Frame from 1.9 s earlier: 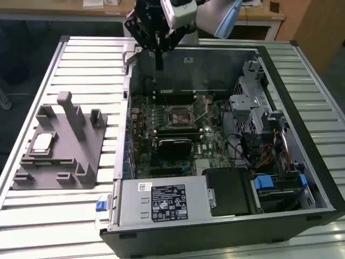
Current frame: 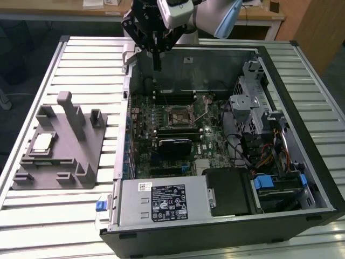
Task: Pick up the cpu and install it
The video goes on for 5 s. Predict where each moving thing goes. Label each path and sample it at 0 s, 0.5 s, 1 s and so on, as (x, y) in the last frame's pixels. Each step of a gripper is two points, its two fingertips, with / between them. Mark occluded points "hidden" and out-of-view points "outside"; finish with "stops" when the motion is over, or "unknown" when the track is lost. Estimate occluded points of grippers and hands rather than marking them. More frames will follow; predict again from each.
gripper: (146, 87)/(145, 87) (141, 87)/(141, 87) (136, 87)/(136, 87) (131, 87)/(131, 87) (126, 88)/(126, 88) (121, 88)/(120, 88) (116, 88)/(116, 88) (112, 88)/(111, 88) (107, 88)/(107, 88) (102, 88)/(102, 88) (98, 88)/(97, 88)

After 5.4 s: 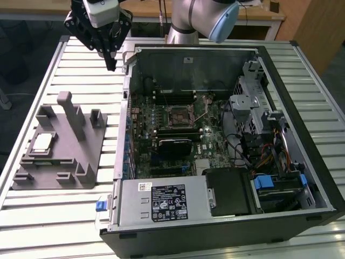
gripper: (93, 89)/(93, 89) (88, 89)/(88, 89) (83, 89)/(83, 89) (78, 89)/(78, 89) (73, 89)/(73, 89) (68, 89)/(67, 89) (63, 89)/(62, 89) (58, 89)/(57, 89) (52, 89)/(52, 89) (47, 90)/(46, 90) (41, 90)/(41, 90)

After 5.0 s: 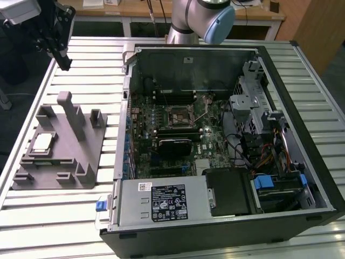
gripper: (41, 90)/(41, 90) (37, 90)/(36, 90) (32, 90)/(31, 90) (28, 90)/(28, 90) (27, 91)/(27, 91) (22, 93)/(22, 93) (20, 97)/(20, 97) (20, 103)/(20, 103) (20, 108)/(20, 108) (19, 112)/(19, 112) (19, 112)/(19, 112)

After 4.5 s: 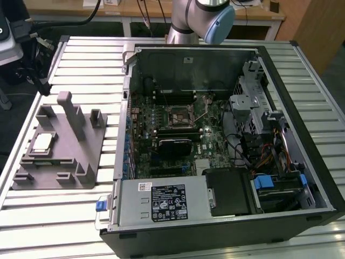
gripper: (19, 112)/(19, 112) (19, 112)/(19, 112) (11, 113)/(11, 113) (2, 116)/(2, 116) outside (2, 120)/(2, 120) (4, 121)/(3, 121) (4, 121)/(3, 121) (4, 121)/(3, 121) (2, 122)/(1, 122) outside

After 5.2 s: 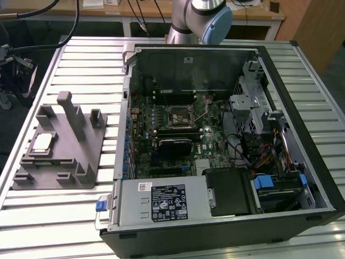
gripper: (0, 124)/outside (1, 127)/(1, 127) outside outside outside outside (0, 142)/(0, 142) (2, 146)/(1, 146) (3, 149)/(3, 149) (6, 151)/(5, 151) (8, 152)/(8, 152)

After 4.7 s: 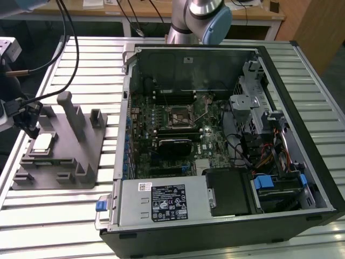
gripper: (6, 151)/(6, 151) (9, 152)/(8, 152) (10, 153)/(10, 153) (12, 155)/(11, 155) (12, 156)/(12, 156) (13, 156)/(10, 156) (17, 156)/(7, 156) (20, 155)/(3, 155) (22, 156)/(2, 156) (23, 157)/(3, 157) (23, 157)/(3, 158)

